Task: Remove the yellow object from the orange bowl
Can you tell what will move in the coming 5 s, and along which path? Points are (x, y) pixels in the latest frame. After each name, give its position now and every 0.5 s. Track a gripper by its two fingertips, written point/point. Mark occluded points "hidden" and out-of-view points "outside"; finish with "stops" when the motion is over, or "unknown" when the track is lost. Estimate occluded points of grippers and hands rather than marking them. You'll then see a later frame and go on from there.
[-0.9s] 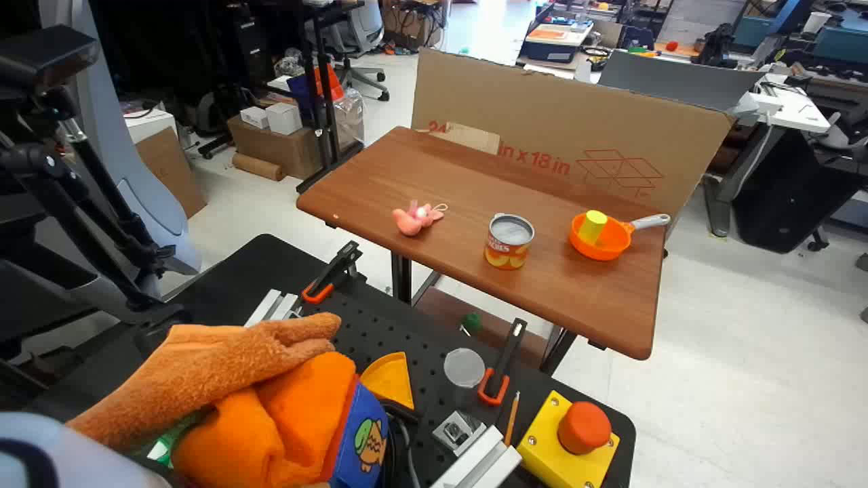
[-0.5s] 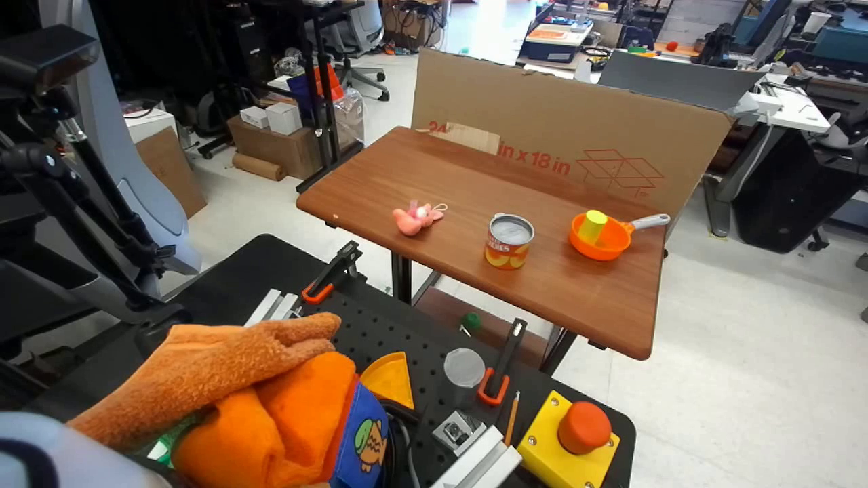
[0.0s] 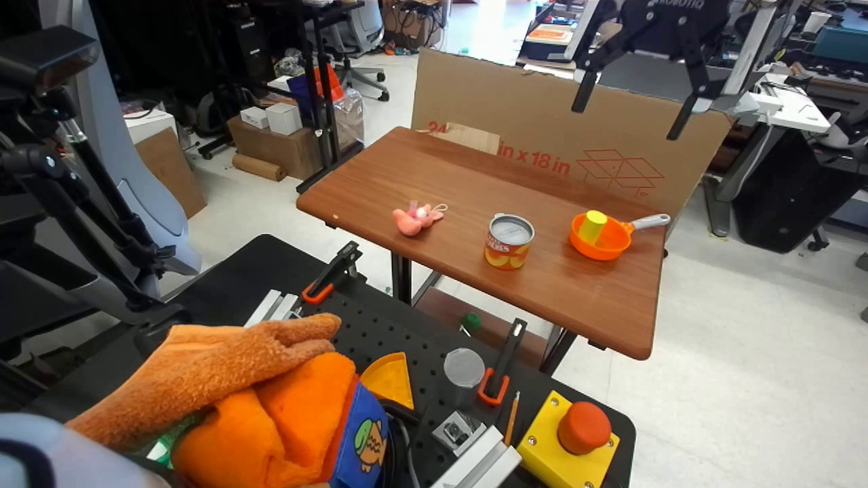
yellow cylinder: (591, 229) (591, 229) (591, 229) (591, 229) (589, 230) (591, 225) (583, 198) (549, 144) (526, 145) (510, 147) (505, 151)
gripper: (672, 138)/(583, 113) (661, 199)/(591, 178) (647, 219)/(588, 199) (636, 237)/(582, 218) (618, 239)/(579, 226) (608, 231)/(586, 223) (608, 206)/(586, 197) (562, 151)/(546, 140) (529, 138)/(520, 126) (516, 159)/(508, 148) (509, 170)/(498, 157)

